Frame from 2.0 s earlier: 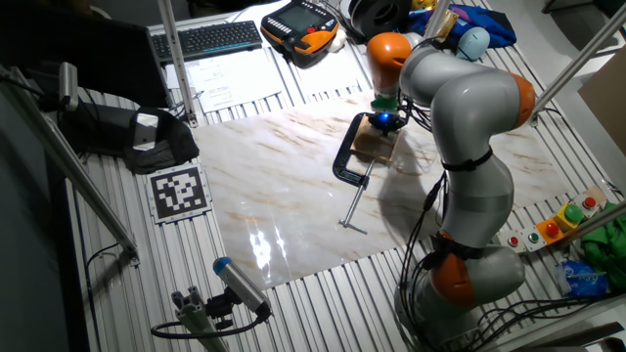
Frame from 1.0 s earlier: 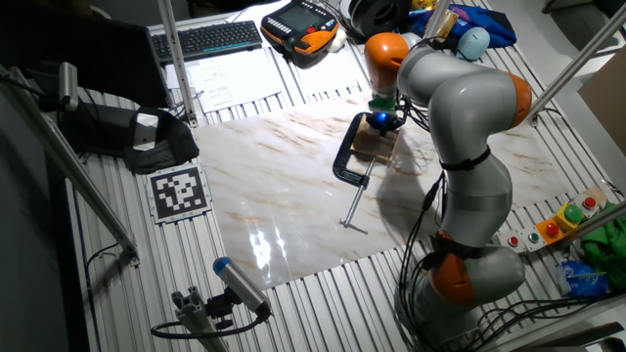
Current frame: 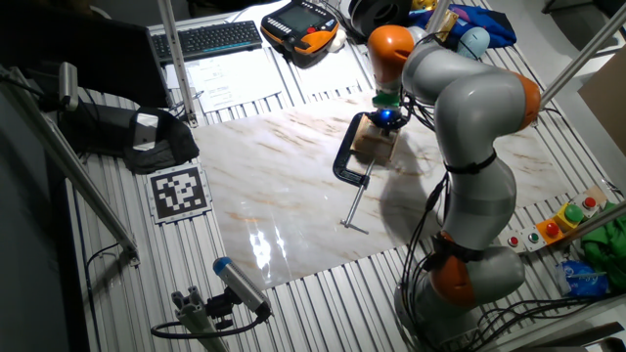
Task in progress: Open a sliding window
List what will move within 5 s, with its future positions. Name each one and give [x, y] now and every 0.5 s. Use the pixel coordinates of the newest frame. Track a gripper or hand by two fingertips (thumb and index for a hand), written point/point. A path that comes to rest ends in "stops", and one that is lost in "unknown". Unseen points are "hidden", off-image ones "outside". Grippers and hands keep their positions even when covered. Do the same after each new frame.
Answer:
gripper: [386, 133]/[386, 133] [382, 141]/[382, 141] [379, 144]/[379, 144] stops

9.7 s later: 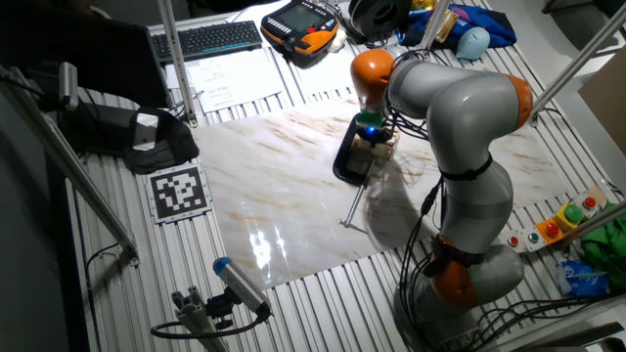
gripper: [373, 145]/[373, 145] [372, 145]/[372, 145] [371, 144]/[371, 144] [374, 143]/[374, 143] [384, 147]/[384, 147] [387, 148]/[387, 148] [386, 149]/[386, 149] [386, 150]/[386, 150] [385, 150]/[385, 150] stops

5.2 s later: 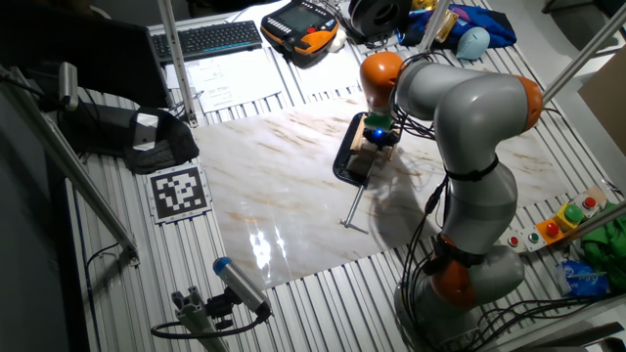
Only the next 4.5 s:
human hand: outside outside outside outside outside outside outside [242, 5]/[241, 10] [226, 9]/[220, 14] [231, 13]/[225, 21]
gripper: [379, 148]/[379, 148] [378, 148]/[378, 148] [377, 148]/[377, 148] [376, 148]/[376, 148] [377, 148]/[377, 148] [378, 143]/[378, 143] [377, 137]/[377, 137] [372, 130]/[372, 130] stops

